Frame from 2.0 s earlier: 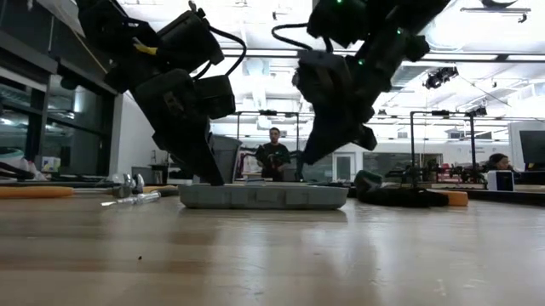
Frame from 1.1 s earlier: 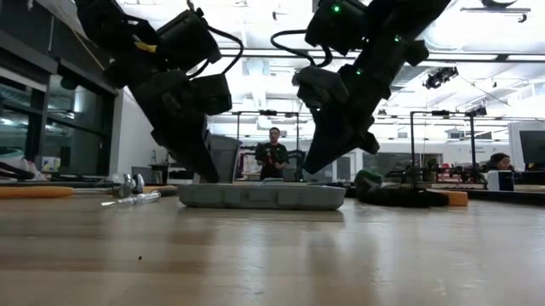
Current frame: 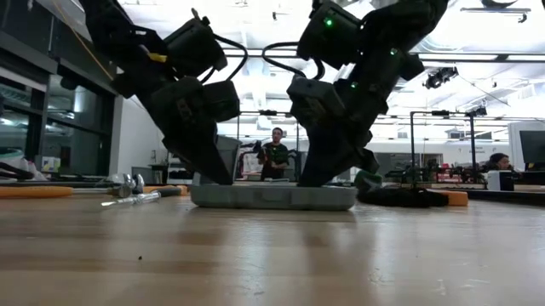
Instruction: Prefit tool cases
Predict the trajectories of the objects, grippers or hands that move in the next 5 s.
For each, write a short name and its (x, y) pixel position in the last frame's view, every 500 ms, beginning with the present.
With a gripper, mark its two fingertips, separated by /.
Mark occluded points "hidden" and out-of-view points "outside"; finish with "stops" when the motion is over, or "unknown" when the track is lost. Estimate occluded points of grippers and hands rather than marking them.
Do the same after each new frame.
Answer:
grey plastic tool case: (273, 197) (278, 197) (279, 196) (284, 197) (290, 197) (291, 197) (295, 197) (305, 197) (309, 197) stops
robot's left gripper: (222, 196)/(222, 196) (230, 191)/(230, 191) (233, 190)/(233, 190) (232, 194)/(232, 194) (241, 194)/(241, 194) (244, 188)/(244, 188) (248, 192)/(248, 192) (255, 195)/(255, 195) (258, 196)/(258, 196) (259, 196)/(259, 196) (265, 186)/(265, 186)
robot's right gripper: (312, 202)/(312, 202) (322, 220)/(322, 220) (324, 188)/(324, 188) (339, 206)/(339, 206) (340, 192)/(340, 192) (276, 132)/(276, 132) (274, 89)/(274, 89) (272, 120)/(272, 120) (254, 77)/(254, 77) (262, 133)/(262, 133) (262, 132)/(262, 132)

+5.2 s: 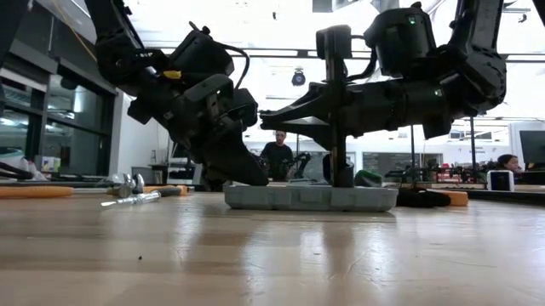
robot's left gripper: (265, 186)/(265, 186) (271, 161)/(271, 160) (254, 185)/(254, 185) (252, 187)/(252, 187) (253, 187)/(253, 187) (254, 188)/(254, 188) (256, 178)/(256, 178) (252, 185)/(252, 185) (252, 193)/(252, 193) (254, 192)/(254, 192) (255, 188)/(255, 187)
robot's right gripper: (262, 131)/(262, 131) (261, 119)/(261, 119) (263, 62)/(263, 62) (277, 52)/(277, 52) (286, 105)/(286, 105) (286, 127)/(286, 127) (302, 119)/(302, 119) (341, 167)/(341, 167) (336, 182)/(336, 182) (350, 201)/(350, 201) (354, 207)/(354, 207)

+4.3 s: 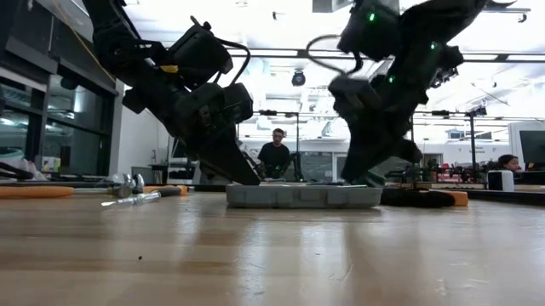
robot's left gripper: (254, 192)/(254, 192) (253, 193)/(253, 193) (257, 172)/(257, 170) (243, 185)/(242, 179) (235, 172)/(235, 164) (182, 158)/(181, 151) (178, 152)/(180, 144) (192, 145)/(198, 140) (107, 169)/(112, 170) (92, 185)/(98, 188) (79, 199)/(86, 202)
robot's right gripper: (347, 182)/(347, 182) (353, 206)/(353, 206) (353, 207)/(353, 207) (343, 195)/(343, 195) (326, 161)/(326, 161) (337, 73)/(337, 73) (378, 74)/(378, 74) (385, 80)/(385, 80) (380, 89)/(380, 89) (386, 94)/(386, 94) (386, 94)/(386, 94)

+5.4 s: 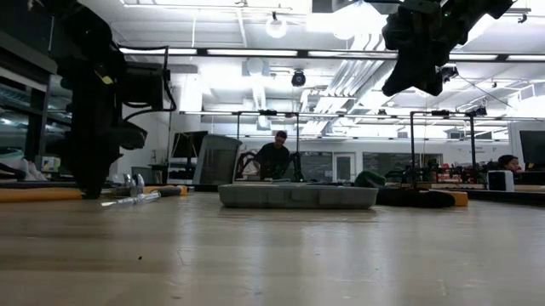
claw hammer with orange handle: (65, 192) (94, 167) (124, 142) (142, 128) (122, 159) (95, 201) (94, 198) (91, 190) (92, 189) (102, 197) (112, 206)
robot's left gripper: (81, 207)/(83, 207) (139, 163)/(140, 162) (198, 117)/(198, 115) (178, 136)/(179, 134) (162, 157)/(173, 138) (120, 159)/(121, 137) (76, 185)/(69, 181) (36, 229)/(29, 233) (73, 115)/(73, 114) (113, 139)/(113, 136) (177, 132)/(174, 113)
robot's right gripper: (386, 94)/(386, 94) (386, 94)/(386, 94) (386, 95)/(386, 95) (392, 99)/(392, 99) (393, 98)/(393, 98) (393, 98)/(393, 98) (392, 100)/(392, 100) (393, 101)/(393, 101) (393, 101)/(393, 101) (396, 99)/(396, 99) (393, 116)/(393, 116)

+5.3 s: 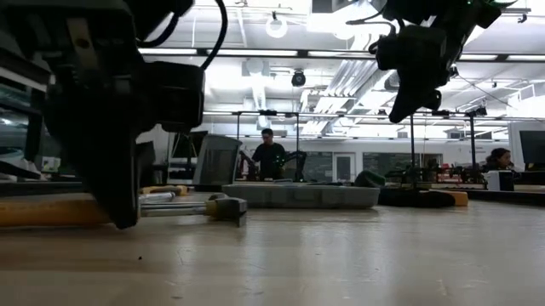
claw hammer with orange handle: (118, 211) (132, 208) (146, 206) (152, 205) (154, 205) (135, 196) (108, 188) (114, 212) (114, 212) (115, 212) (117, 207)
robot's left gripper: (120, 233)/(118, 227) (139, 237)/(139, 237) (175, 183)/(175, 183) (167, 185)/(158, 181) (145, 219)/(121, 220) (118, 237)/(114, 238) (113, 174)/(113, 174) (142, 155)/(142, 154) (113, 174)/(111, 170) (96, 235)/(80, 229) (82, 253)/(80, 253)

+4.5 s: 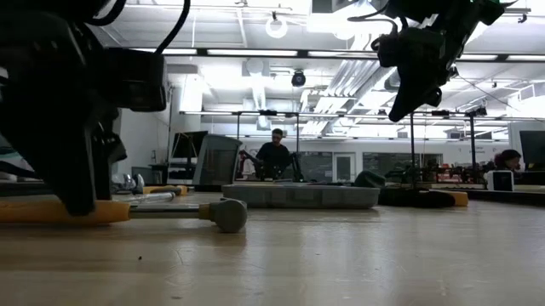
claw hammer with orange handle: (115, 212) (117, 207) (117, 198) (120, 199) (126, 215) (126, 215) (126, 215) (126, 215) (128, 215) (135, 207) (143, 184)
robot's left gripper: (96, 235)/(80, 229) (82, 253)/(80, 253) (109, 185)/(109, 184) (117, 171)/(117, 171) (146, 177)/(145, 173) (140, 164)/(139, 155) (133, 192)/(128, 188) (120, 229)/(95, 231) (132, 228)/(110, 236) (144, 222)/(127, 232) (141, 224)/(124, 233)
robot's right gripper: (393, 120)/(393, 120) (392, 121)/(392, 121) (392, 121)/(392, 121) (392, 121)/(392, 121) (393, 121)/(393, 121) (404, 138)/(404, 138) (430, 156)/(430, 156) (384, 131)/(384, 131) (275, 165)/(275, 165) (254, 210)/(254, 210) (280, 242)/(280, 242)

